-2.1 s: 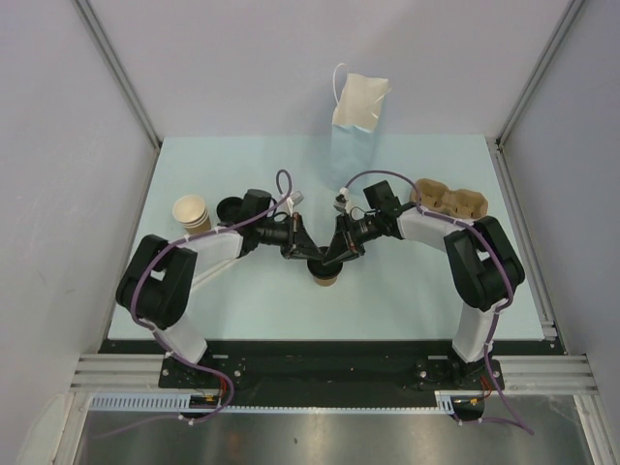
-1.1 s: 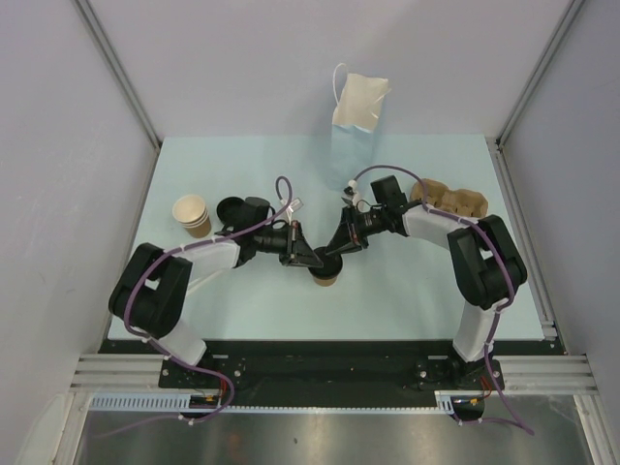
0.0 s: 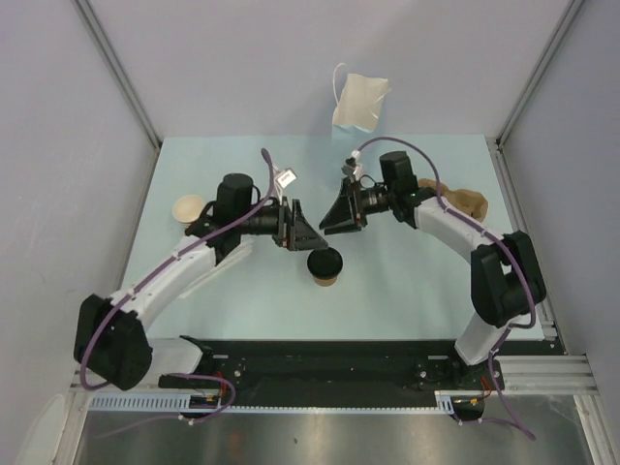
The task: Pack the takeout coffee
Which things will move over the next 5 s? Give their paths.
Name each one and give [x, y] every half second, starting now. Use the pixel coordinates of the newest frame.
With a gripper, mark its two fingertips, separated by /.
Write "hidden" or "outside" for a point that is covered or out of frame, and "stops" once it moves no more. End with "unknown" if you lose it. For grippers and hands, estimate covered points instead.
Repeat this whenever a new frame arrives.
brown coffee cup with black lid: [325, 266] [325, 266] [325, 266] [325, 266] [322, 264] [317, 260] [300, 235] [281, 206] stops
robot's left gripper: [316, 239]/[328, 245] [303, 233]/[324, 254] [313, 248]/[332, 273] [315, 247]/[334, 272] [317, 248]/[335, 273] [311, 247]/[327, 265] [280, 194]/[300, 207] [271, 194]/[290, 206] [269, 184]/[292, 198] [260, 164]/[286, 181] [262, 201]/[286, 221]
robot's right gripper: [320, 226]/[325, 231] [368, 214]/[384, 215] [387, 213]/[406, 214] [388, 213]/[406, 214] [390, 210]/[408, 213] [391, 209]/[408, 212] [390, 210]/[407, 213] [390, 210]/[407, 213] [390, 210]/[407, 214] [426, 197]/[447, 199] [464, 200]/[476, 198]

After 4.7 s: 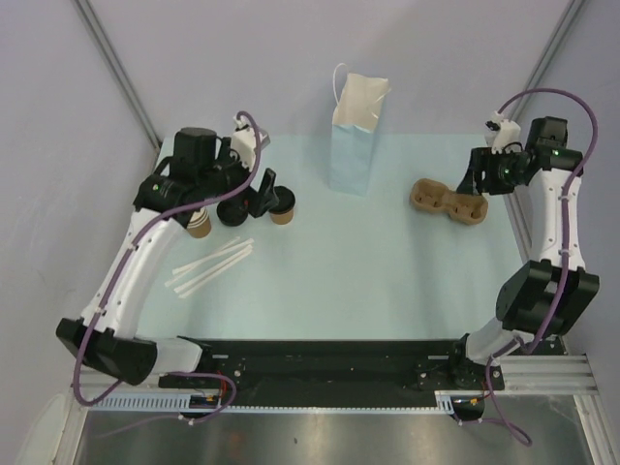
brown pulp cup carrier: [449, 201] [449, 201] [449, 201] [448, 201] [448, 201] [448, 201] [447, 203] [436, 215] [416, 237] [399, 251] [394, 250]
brown pulp cup carrier: [449, 202] [449, 202] [449, 202] [447, 202] [447, 202] [447, 202] [446, 205] [435, 217] [413, 239] [396, 253] [391, 252]
robot's left gripper: [252, 179]/[278, 201] [265, 202]/[289, 221] [266, 200]/[290, 219] [267, 201]/[290, 220] [267, 202]/[291, 221] [268, 203]/[291, 221] [268, 204]/[292, 221] [283, 224]/[303, 235] [337, 234]/[355, 240] [371, 257]/[390, 255] [383, 261]/[398, 259]
robot's right gripper: [458, 191]/[476, 189] [458, 206]/[469, 204] [453, 208]/[460, 206] [451, 207]/[458, 206] [448, 208]/[455, 206] [448, 209]/[454, 208] [450, 209]/[450, 209] [446, 207]/[446, 207] [419, 237]/[419, 237] [396, 251]/[396, 251] [393, 248]/[393, 248]

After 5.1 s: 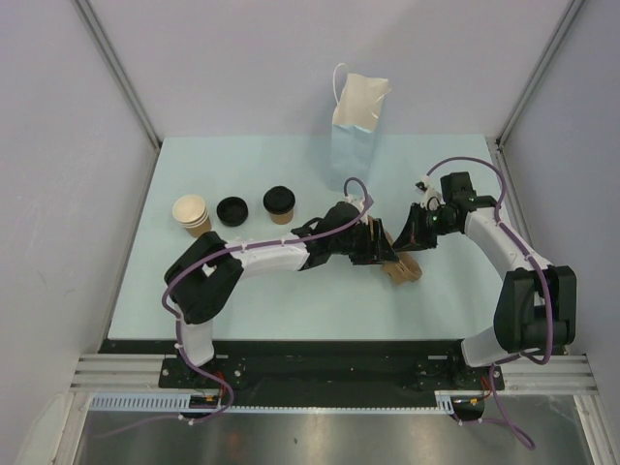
brown pulp cup carrier: [393, 249] [393, 244] [390, 259] [389, 262] stops
brown pulp cup carrier: [390, 251] [390, 245] [387, 260] [387, 264] stops
robot's left gripper: [383, 261]/[398, 259] [379, 262]/[393, 259] [378, 256]/[393, 252] [374, 257]/[389, 254] [370, 262]/[385, 258] [370, 262]/[385, 258] [370, 262]/[385, 258] [373, 264]/[388, 261] stops
robot's right gripper: [393, 248]/[393, 248] [394, 247]/[394, 247] [393, 249]/[393, 249] [392, 250]/[395, 251] [392, 258]/[396, 259] [393, 260]/[396, 261] [392, 261]/[395, 262] [392, 258]/[392, 258] [392, 258]/[392, 258] [393, 261]/[396, 261] [393, 263]/[395, 263]

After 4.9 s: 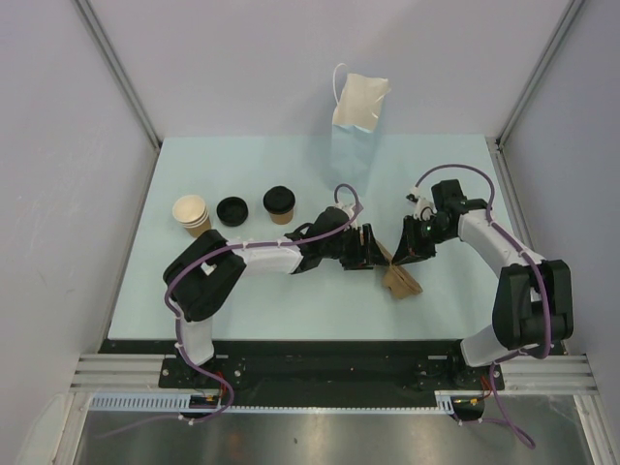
brown pulp cup carrier: [391, 264] [390, 265] [391, 265] [392, 259] [390, 255] [391, 255] [392, 254] [390, 253] [390, 253] [391, 252] [396, 249]
robot's left gripper: [374, 267]/[388, 264] [370, 271]/[385, 268] [369, 271]/[384, 268] [365, 267]/[382, 264] [370, 258]/[386, 255] [370, 261]/[386, 258] [362, 266]/[377, 264] [360, 270]/[376, 268] [370, 258]/[386, 255] [372, 260]/[388, 256] [377, 258]/[387, 256]

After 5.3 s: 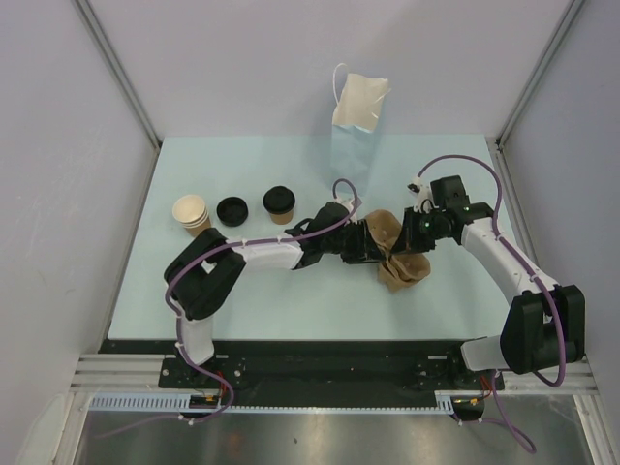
brown pulp cup carrier: [399, 247] [395, 250] [388, 244] [386, 242] [326, 261] [271, 277] [253, 277] stops
brown pulp cup carrier: [388, 256] [385, 258] [376, 263] stops
robot's left gripper: [377, 259]/[384, 257] [372, 263]/[378, 261] [357, 271]/[366, 269] [336, 265]/[352, 263] [258, 192]/[275, 189] [181, 176]/[200, 166] [188, 193]/[204, 182] [191, 199]/[206, 187] [190, 200]/[207, 190] stops
robot's right gripper: [392, 252]/[392, 252] [391, 251]/[391, 251] [390, 247]/[390, 247] [389, 246]/[389, 246] [355, 251]/[355, 251] [290, 286]/[290, 286] [267, 279]/[267, 279] [265, 290]/[264, 268] [337, 232]/[352, 210] [367, 279]/[383, 266] [363, 289]/[377, 277]

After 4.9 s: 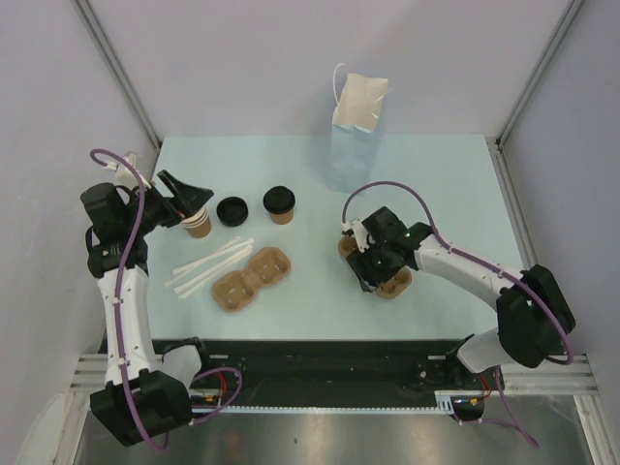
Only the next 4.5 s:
brown pulp cup carrier: [375, 264] [383, 258] [437, 231] [475, 215] [479, 214] stops
light blue paper bag: [356, 134] [356, 134] [356, 134] [356, 134] [356, 134] [356, 134] [356, 134] [356, 134] [356, 136] [351, 154]
robot's left gripper: [192, 201]/[211, 191] [192, 201]/[211, 191] [193, 196]/[212, 188] [197, 197]/[219, 191] [200, 189]/[224, 187] [247, 142]/[268, 169] [326, 112]/[329, 145] [344, 122]/[345, 149] [349, 128]/[349, 143] [361, 149]/[361, 149]
robot's right gripper: [363, 289]/[378, 276] [370, 283]/[374, 280] [436, 242]/[436, 241] [475, 226]/[476, 225] [473, 227]/[485, 221] [460, 196]/[489, 185] [440, 203]/[468, 195] [444, 215]/[471, 210] [447, 215]/[475, 211] [454, 208]/[483, 203]

